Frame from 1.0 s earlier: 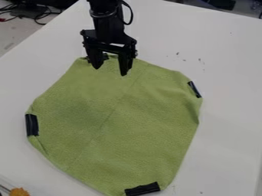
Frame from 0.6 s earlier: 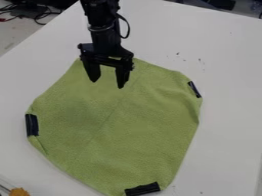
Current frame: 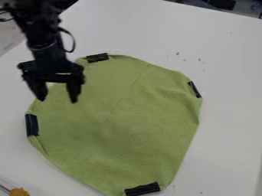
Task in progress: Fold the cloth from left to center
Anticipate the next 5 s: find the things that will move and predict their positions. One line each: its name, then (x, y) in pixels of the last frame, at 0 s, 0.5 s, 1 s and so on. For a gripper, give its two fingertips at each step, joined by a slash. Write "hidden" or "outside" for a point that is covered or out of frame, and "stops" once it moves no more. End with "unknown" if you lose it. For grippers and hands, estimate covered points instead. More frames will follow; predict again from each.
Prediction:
green cloth with black tape: (117, 122) (117, 122) (117, 122) (115, 122) (112, 122) (115, 120) (123, 118) (129, 116) (132, 116) stops
black robot gripper: (42, 101)/(74, 103) (15, 120)/(49, 120) (11, 130)/(41, 130) (16, 132)/(36, 132) (27, 130)/(32, 131) (40, 108)/(44, 108) (63, 95)/(68, 95) (89, 89)/(93, 90) (102, 89)/(106, 89) (102, 84)/(120, 87) (97, 84)/(126, 88)

